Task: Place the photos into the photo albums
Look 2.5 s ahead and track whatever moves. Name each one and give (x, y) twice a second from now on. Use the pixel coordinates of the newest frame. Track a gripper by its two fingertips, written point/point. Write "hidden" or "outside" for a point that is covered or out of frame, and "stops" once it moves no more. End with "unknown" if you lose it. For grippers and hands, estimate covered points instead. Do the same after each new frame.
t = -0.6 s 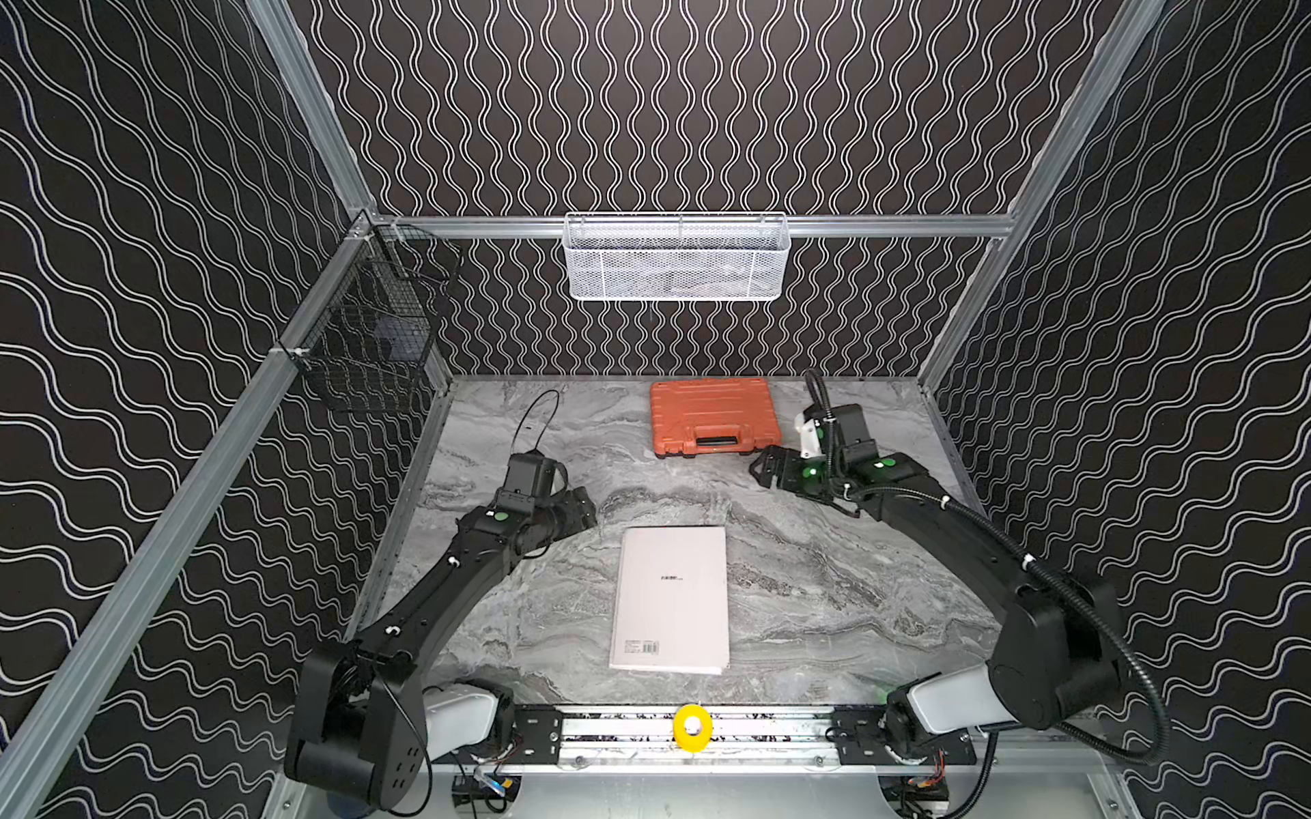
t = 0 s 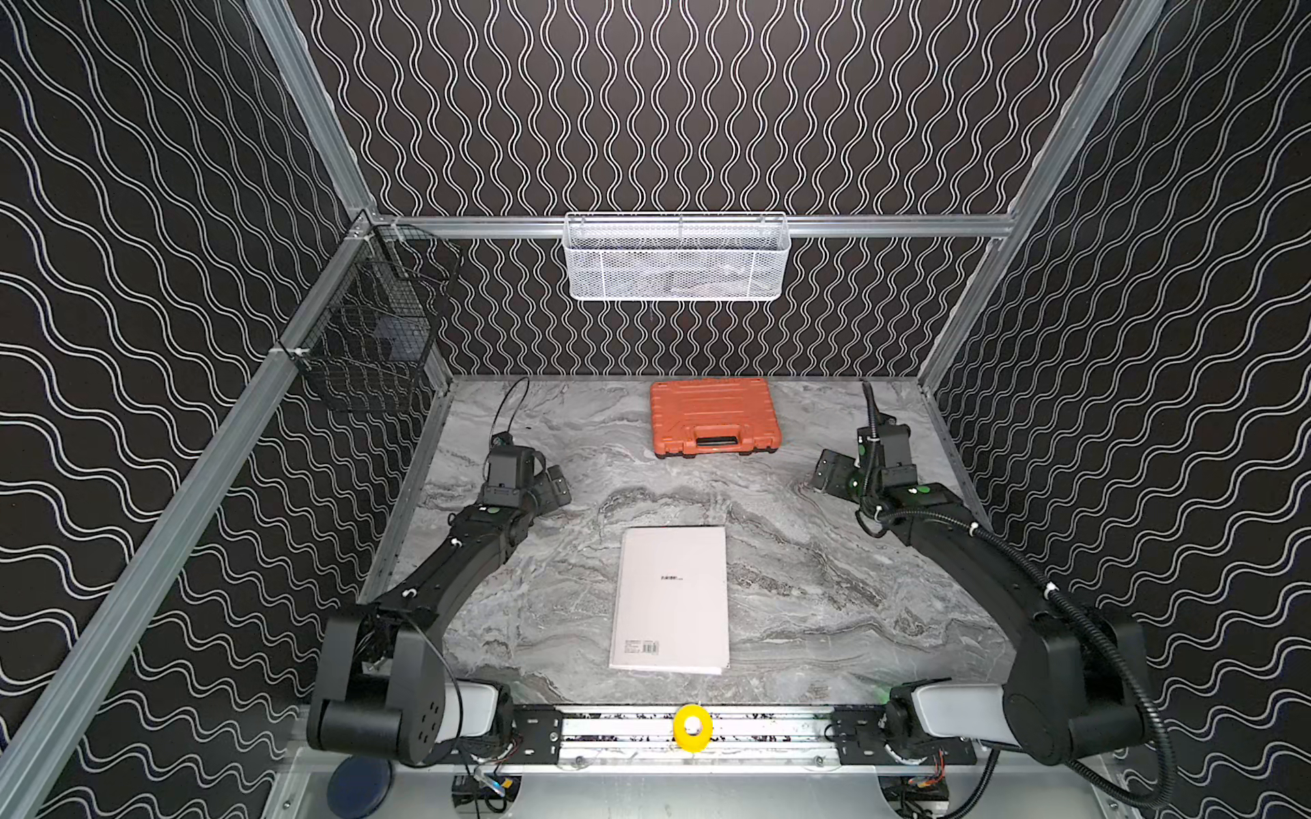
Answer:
robot's left gripper: (510, 495)/(557, 479) (488, 492)/(537, 484) (504, 505)/(551, 506) (504, 492)/(552, 493) stops
robot's right gripper: (820, 465)/(869, 482) (831, 459)/(883, 468) (852, 468)/(905, 477) (849, 492)/(901, 500) stops

